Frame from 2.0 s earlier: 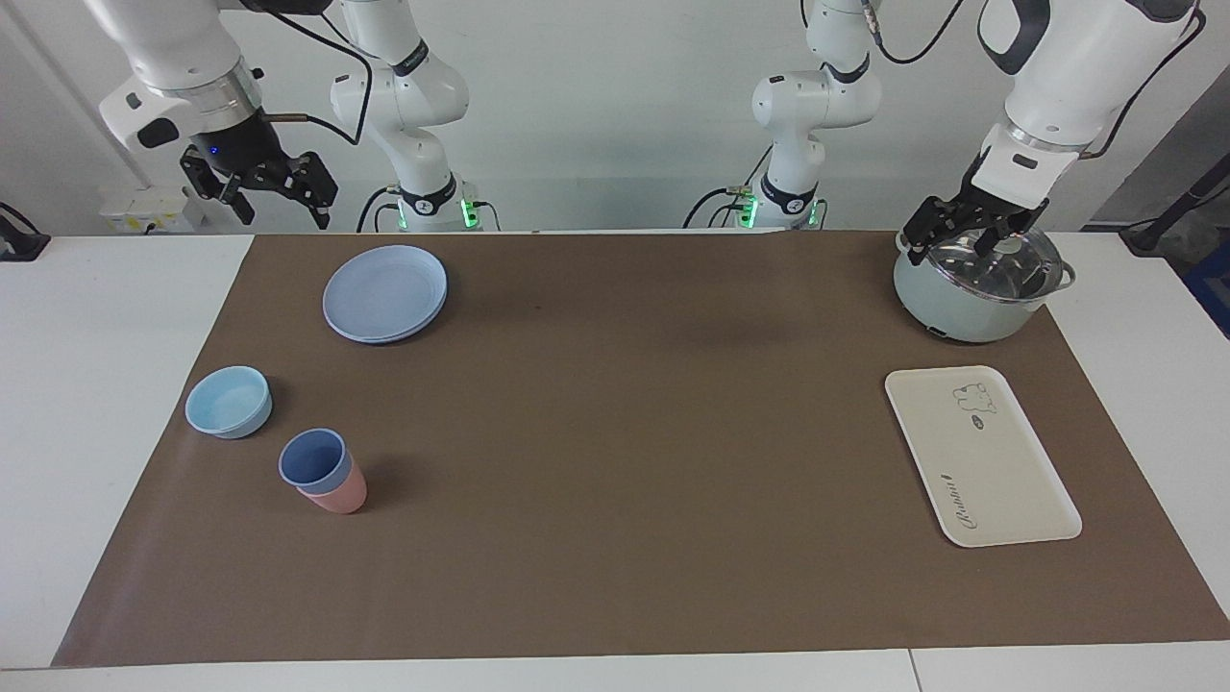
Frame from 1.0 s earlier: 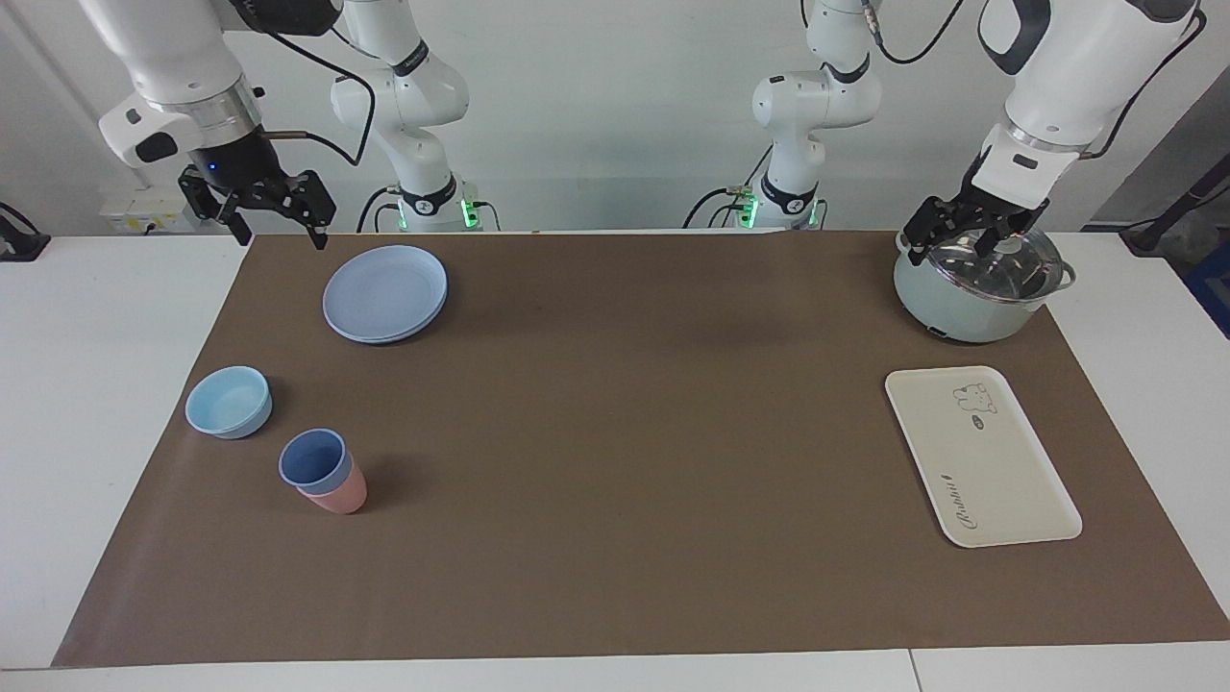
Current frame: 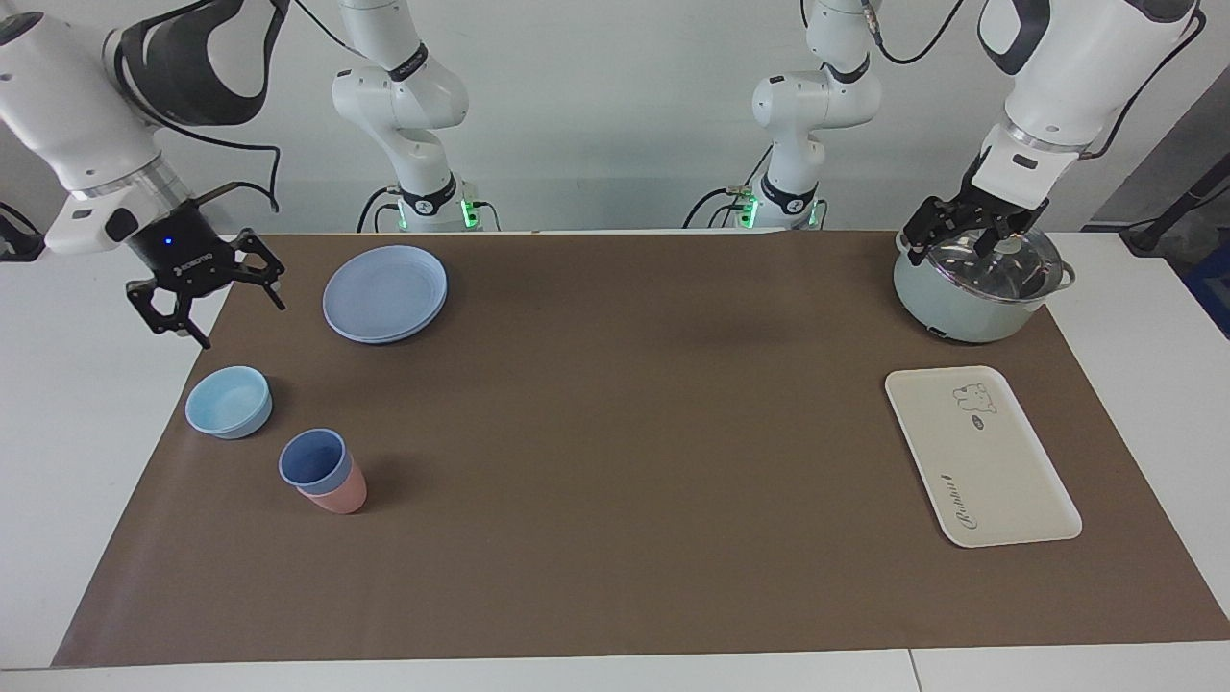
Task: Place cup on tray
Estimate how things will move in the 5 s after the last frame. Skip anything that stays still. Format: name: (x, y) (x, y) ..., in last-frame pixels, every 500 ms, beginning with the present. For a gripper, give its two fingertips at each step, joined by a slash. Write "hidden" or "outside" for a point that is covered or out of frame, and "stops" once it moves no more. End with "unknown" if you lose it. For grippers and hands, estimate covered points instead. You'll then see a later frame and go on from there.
blue cup: (321, 467) (321, 467) (321, 467) (321, 467) (321, 467) (322, 468) (322, 469) (335, 435) (436, 354) (537, 330) (560, 326)
pink cup: (331, 479) (331, 479) (331, 479) (331, 479) (331, 479) (332, 480) (334, 479) (344, 444) (432, 362) (521, 340) (541, 337)
robot's left gripper: (917, 260)/(978, 252) (917, 260)/(978, 252) (914, 262)/(975, 254) (916, 264)/(977, 256) (916, 265)/(977, 258) (913, 265)/(975, 258) (907, 265)/(970, 258) (836, 259)/(900, 257) (751, 286)/(791, 285) (613, 321)/(638, 320) (617, 316)/(634, 317)
robot's right gripper: (216, 378)/(277, 334) (242, 438)/(289, 388) (266, 478)/(312, 429) (291, 491)/(335, 441) (294, 498)/(340, 449) (308, 507)/(353, 458) (319, 508)/(358, 466) (315, 449)/(360, 403) (435, 380)/(479, 337) (527, 352)/(565, 315) (522, 355)/(560, 318)

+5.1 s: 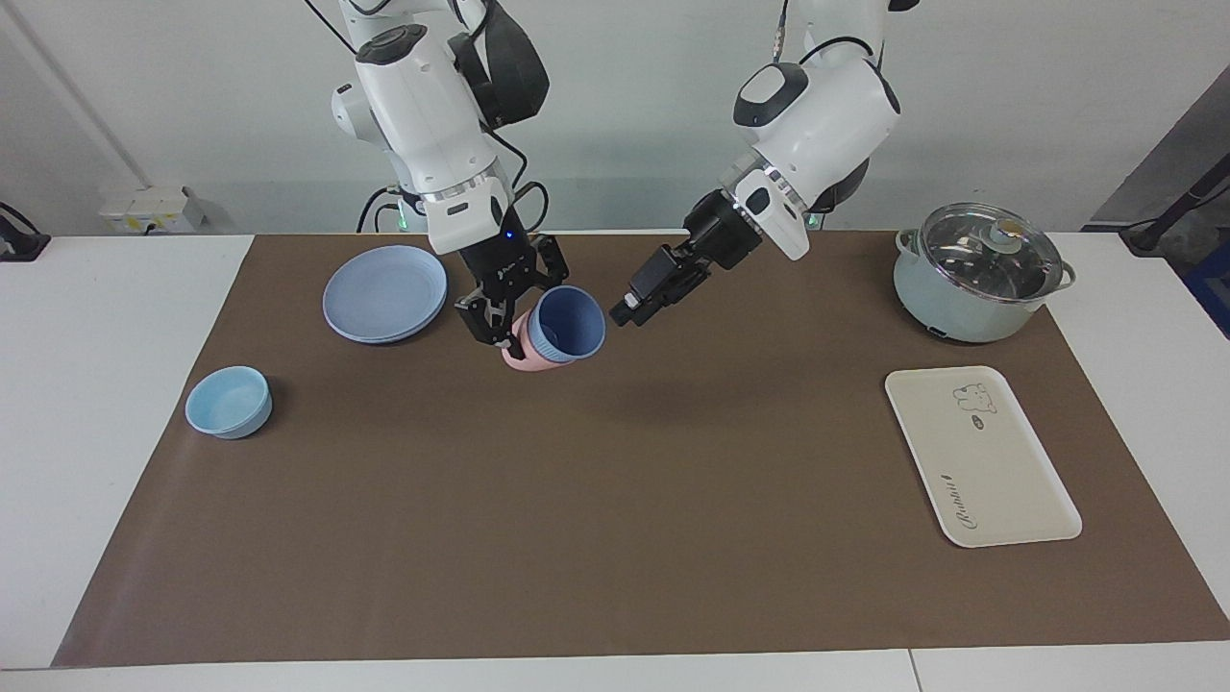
blue cup: (559, 327) (561, 328) (566, 332) (570, 329) (696, 359) (929, 367) (1013, 395) (1029, 427) (1024, 456) stops
pink cup: (540, 338) (540, 340) (540, 339) (542, 335) (537, 339) (461, 392) (396, 448) (379, 466) stops
robot's left gripper: (619, 318)/(635, 319) (590, 321)/(606, 324) (592, 341)/(598, 342) (608, 331)/(611, 331) (795, 359)/(799, 358) (992, 369)/(997, 369) (1060, 389)/(1064, 388) (1058, 436)/(1062, 435) (1052, 452)/(1057, 451) (1040, 455)/(1070, 446) (1019, 413)/(1063, 410)
robot's right gripper: (522, 357)/(560, 320) (522, 358)/(560, 322) (524, 359)/(562, 322) (529, 354)/(566, 317) (510, 361)/(550, 325) (422, 417)/(473, 377) (366, 488)/(409, 444) (366, 495)/(399, 450) (372, 488)/(405, 443) (354, 483)/(394, 433) (324, 455)/(370, 401)

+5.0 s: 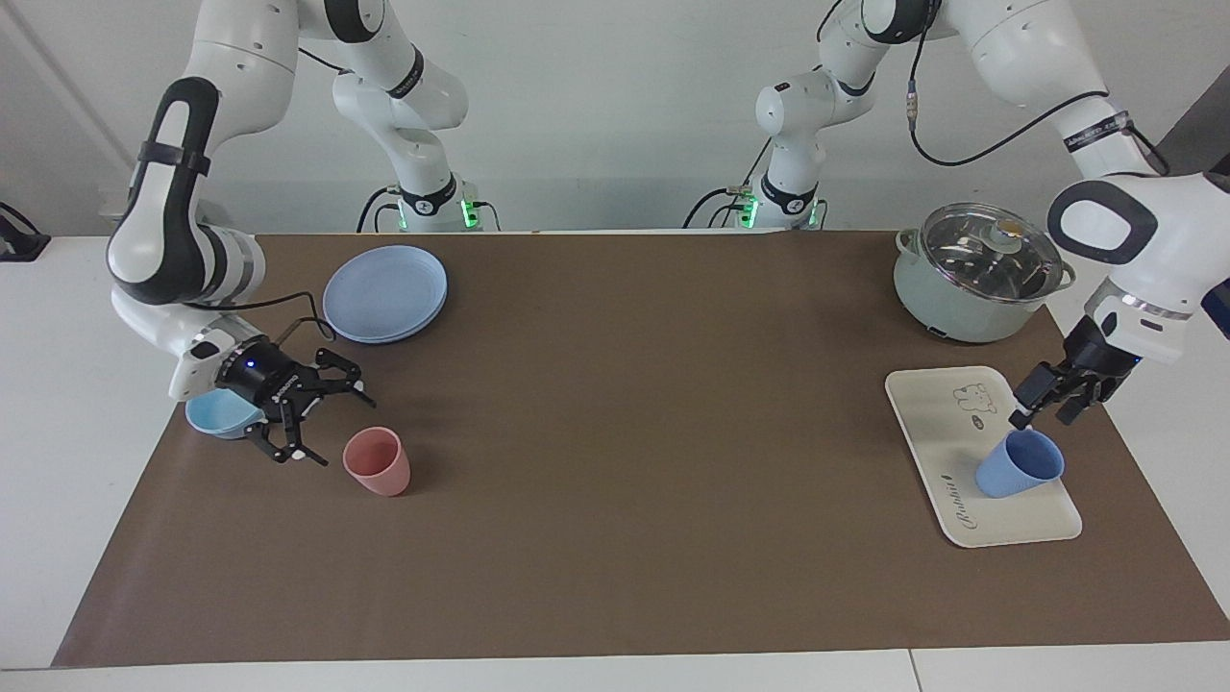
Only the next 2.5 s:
robot's left gripper: (1019, 416)/(1063, 413) (986, 332)/(1043, 337) (940, 291)/(1011, 296) stops
robot's right gripper: (326, 457)/(371, 403) (309, 426)/(363, 376) (274, 404)/(342, 373) (236, 315)/(310, 301) (224, 227)/(295, 228) (246, 220)/(317, 221)

